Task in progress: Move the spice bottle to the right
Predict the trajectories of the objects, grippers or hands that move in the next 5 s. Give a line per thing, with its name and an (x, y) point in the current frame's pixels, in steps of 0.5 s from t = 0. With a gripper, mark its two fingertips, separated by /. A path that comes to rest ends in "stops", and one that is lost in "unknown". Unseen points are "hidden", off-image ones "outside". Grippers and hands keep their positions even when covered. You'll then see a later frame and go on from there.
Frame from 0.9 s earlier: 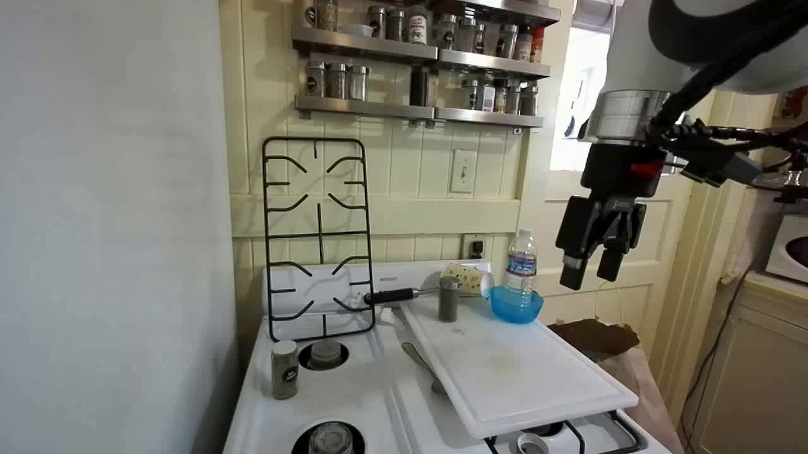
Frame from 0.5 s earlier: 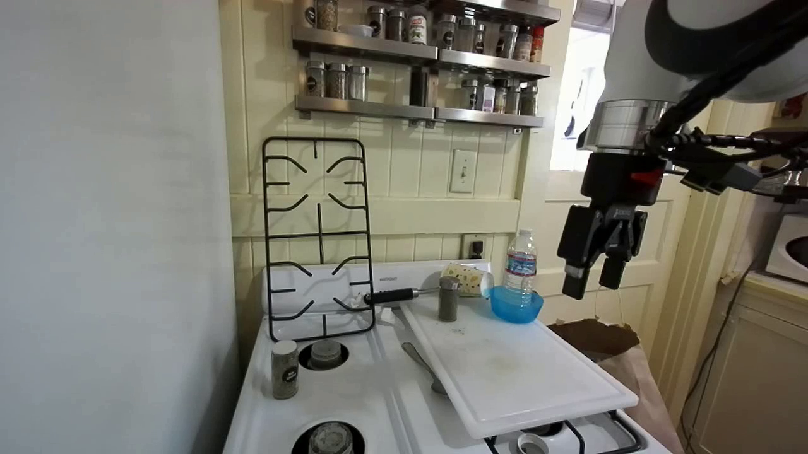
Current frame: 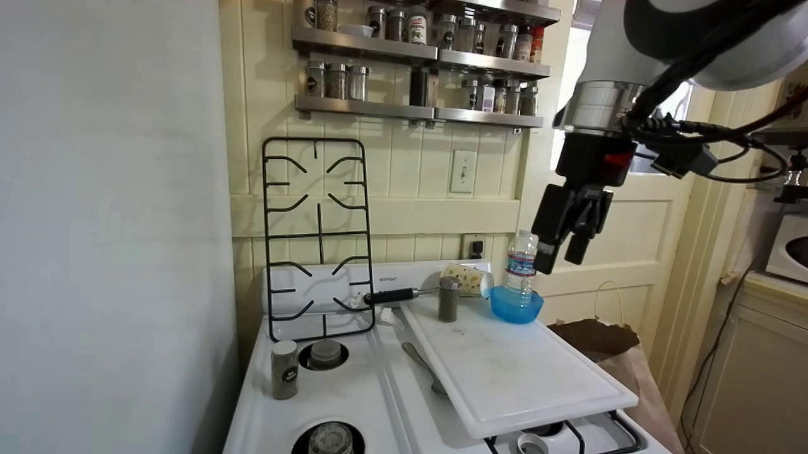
spice bottle with white cap and black label: (285, 370) (285, 370) (285, 370) (285, 370) (285, 370) (285, 370) (285, 370) (285, 370) (289, 368) (288, 360) (336, 321)
gripper: (570, 263)/(542, 273) (462, 241)/(441, 258) (370, 253)/(337, 269) (357, 257)/(322, 272) (331, 285)/(291, 307) (329, 312)/(291, 339) (310, 326)/(271, 354) (302, 331)/(263, 358) (299, 344)/(276, 360) (300, 347)/(279, 361) (327, 299)/(308, 310)

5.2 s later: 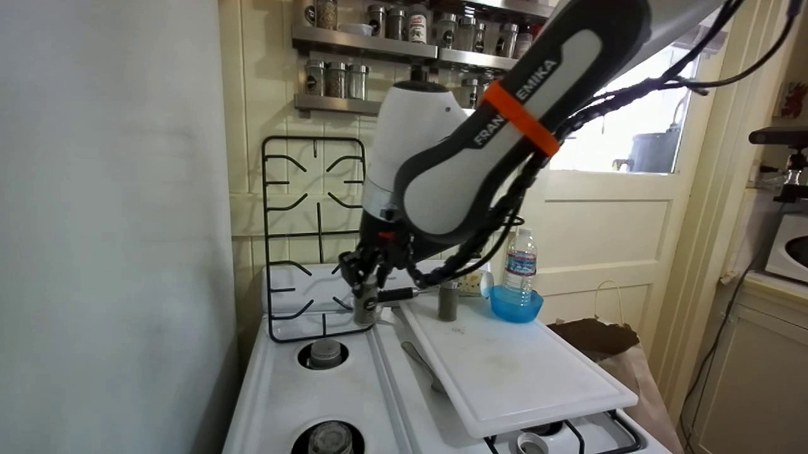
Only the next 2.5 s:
spice bottle with white cap and black label: (365, 299) (473, 312) (514, 309) (527, 309) (528, 315) (529, 321)
gripper: (374, 286)/(355, 295) (485, 296)/(464, 302) (535, 291)/(511, 293) (544, 303)/(519, 303) (543, 313)/(519, 311) (552, 316)/(513, 312)

